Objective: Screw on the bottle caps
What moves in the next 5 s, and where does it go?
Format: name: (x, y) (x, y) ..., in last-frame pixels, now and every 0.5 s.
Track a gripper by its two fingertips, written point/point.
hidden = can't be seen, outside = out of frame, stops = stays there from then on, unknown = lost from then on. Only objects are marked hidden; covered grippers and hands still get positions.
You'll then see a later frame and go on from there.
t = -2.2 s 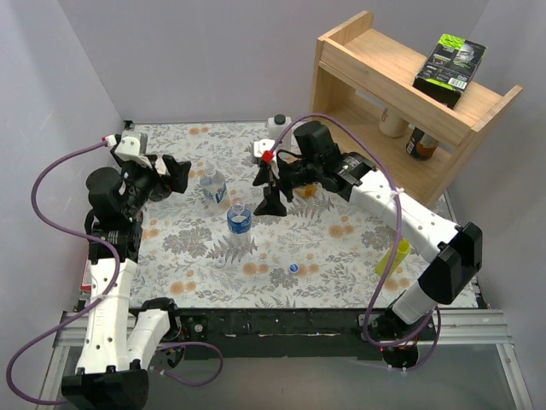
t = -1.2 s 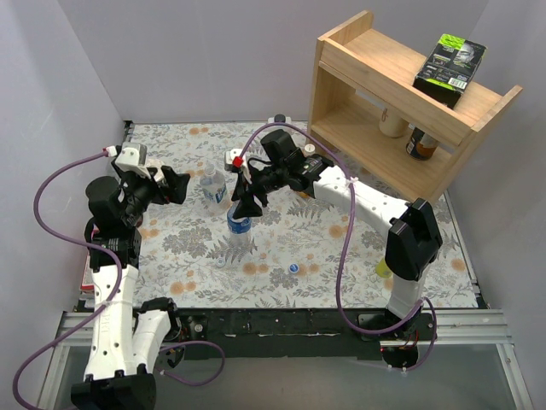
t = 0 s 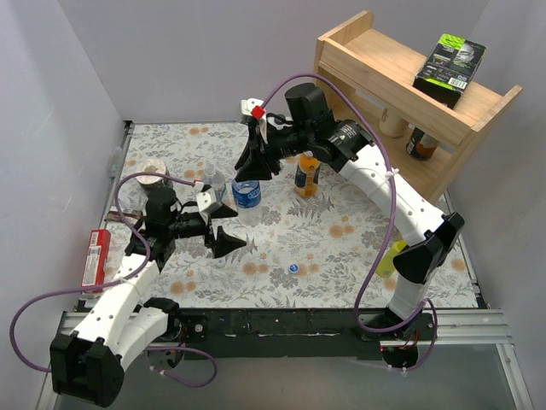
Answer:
blue-label water bottle: (247, 197) (245, 204) (244, 206) (244, 203) (244, 200) (242, 201) (240, 205) (237, 205) (233, 206) (231, 208) (246, 239)
blue and white bottle cap: (293, 268) (293, 268) (293, 268) (293, 268) (293, 268) (293, 268) (293, 268) hidden hidden hidden (265, 214)
robot's left gripper: (237, 214)/(247, 241) (242, 203)/(254, 229) (256, 211)/(261, 232) (258, 205)/(263, 225) (258, 205)/(263, 224) (256, 211)/(261, 227) (249, 217)/(255, 232) (239, 210)/(247, 223) (237, 209)/(245, 222) (242, 221)/(249, 236) (260, 258)/(261, 276)
robot's right gripper: (235, 177)/(235, 168) (234, 185)/(234, 177) (234, 185)/(233, 177) (232, 183)/(232, 174) (233, 181)/(233, 172) (262, 165)/(268, 141) (306, 258)/(300, 241) (303, 272)/(293, 258) (298, 276)/(290, 266) (289, 261)/(284, 254) (265, 211)/(261, 199)

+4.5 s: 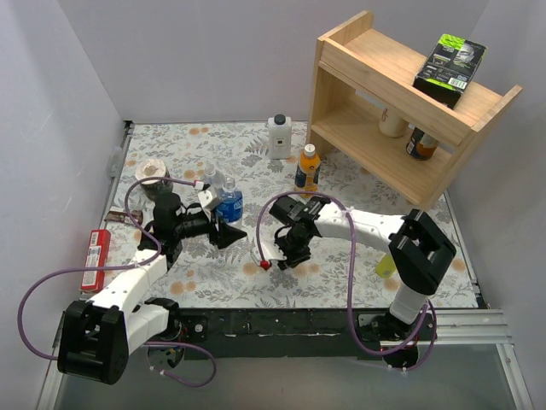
blue-label water bottle: (230, 206) (245, 237) (252, 251) stops
robot's left gripper: (240, 218)/(247, 233) (260, 258)/(261, 276) (263, 255)/(264, 274) (262, 255)/(264, 274) stops
robot's right gripper: (291, 265)/(286, 258) (265, 209)/(261, 198) (260, 233)/(255, 224) (258, 241)/(252, 232) (263, 245)/(257, 236) (257, 246)/(254, 237) (255, 246)/(255, 237) (255, 244)/(255, 235) (256, 243)/(255, 232) (256, 243)/(255, 230) (257, 248)/(254, 220)

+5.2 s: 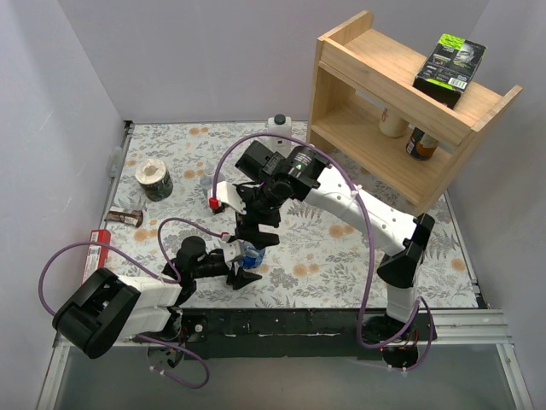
blue-label water bottle: (252, 255) (252, 254) (253, 254) (253, 255) (252, 254) (252, 252) (251, 250) (250, 247) (251, 245) (251, 244) (253, 241)
blue and white bottle cap: hidden (258, 236) hidden hidden hidden hidden hidden hidden hidden hidden (266, 220)
robot's left gripper: (259, 258)/(262, 276) (259, 258)/(263, 275) (260, 257)/(263, 275) (259, 260)/(262, 277) (259, 258)/(263, 276) (261, 252)/(265, 270) (260, 254)/(264, 271) (259, 250)/(263, 267) stops
robot's right gripper: (258, 247)/(254, 217) (255, 231)/(253, 201) (253, 234)/(250, 205) (253, 239)/(250, 211) (251, 243)/(248, 215) (262, 251)/(251, 217) (257, 250)/(246, 218) (259, 250)/(248, 218) (269, 250)/(261, 219) (273, 250)/(267, 221) (285, 248)/(282, 220)

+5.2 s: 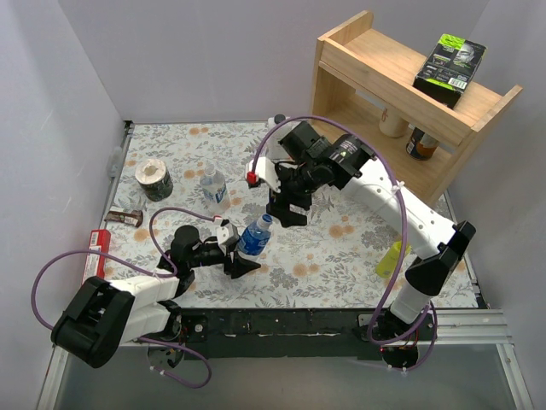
blue-label water bottle: (253, 240) (253, 238) (252, 236) (251, 231) stops
blue and white bottle cap: (266, 220) hidden hidden hidden (261, 205) hidden (260, 206) (258, 202) hidden (259, 204) (262, 204)
robot's right gripper: (283, 226)/(282, 199) (267, 237)/(262, 206) (267, 242)/(261, 210) (278, 243)/(274, 213) (263, 220)/(260, 187) (261, 235)/(256, 204) (273, 241)/(268, 209) (266, 214)/(265, 182) (257, 225)/(252, 195) (262, 232)/(257, 203) (269, 235)/(265, 206)

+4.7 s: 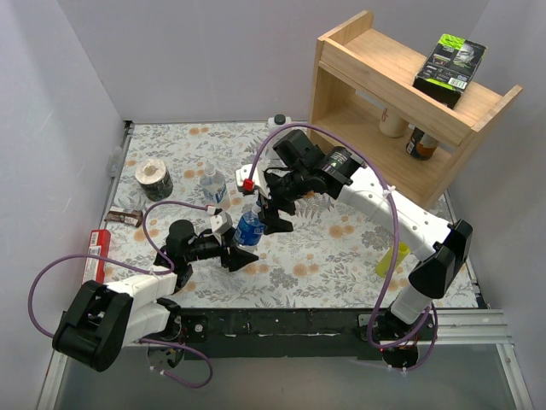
blue-label water bottle: (249, 229) (251, 228) (254, 229) (255, 232) (256, 234) (258, 230) (261, 222) (265, 232) (264, 237) (262, 230) (263, 221)
blue and white bottle cap: (259, 204) (265, 204) (271, 208) hidden hidden hidden hidden (283, 217) (281, 222) (280, 224) hidden
robot's left gripper: (253, 241)/(258, 255) (250, 236)/(256, 249) (256, 237)/(257, 253) (254, 240)/(254, 257) (255, 241)/(255, 258) (255, 241)/(255, 258) (251, 230)/(259, 246) (259, 242)/(261, 260) (260, 246)/(261, 264) (257, 237)/(261, 255) (250, 223)/(257, 239)
robot's right gripper: (264, 233)/(259, 203) (278, 245)/(273, 217) (279, 214)/(272, 189) (285, 233)/(273, 213) (279, 228)/(268, 208) (276, 225)/(271, 217) (272, 212)/(273, 205) (296, 233)/(288, 209) (282, 235)/(274, 220) (276, 225)/(272, 214) (276, 202)/(274, 186)

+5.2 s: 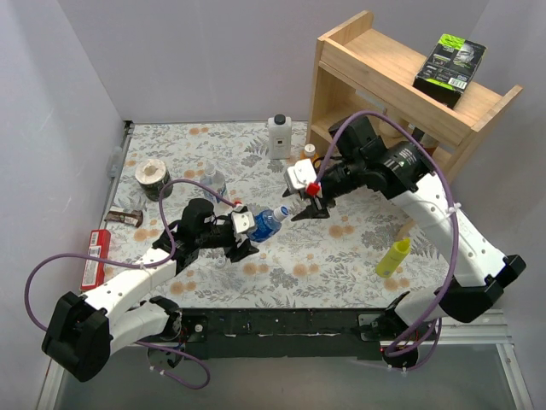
blue-label water bottle: (264, 225) (264, 231) (264, 230) (262, 220) (260, 216) (271, 212) (287, 207) (296, 205) (296, 209) stops
blue and white bottle cap: (283, 211) (282, 217) (282, 220) hidden (271, 192) hidden hidden hidden hidden hidden hidden
robot's left gripper: (254, 232)/(259, 249) (256, 239)/(259, 256) (257, 240)/(260, 257) (252, 225)/(258, 242) (259, 226)/(266, 241) (252, 216)/(267, 241) (238, 211)/(255, 236) (239, 209)/(256, 234) (243, 216)/(258, 242) (245, 222)/(258, 248) (245, 223)/(258, 249)
robot's right gripper: (290, 219)/(282, 196) (286, 230)/(278, 214) (285, 228)/(279, 216) (276, 209)/(275, 201) (270, 200)/(271, 192) (265, 194)/(265, 186) (290, 189)/(290, 180) (297, 191)/(297, 182) (296, 196)/(297, 188) stops

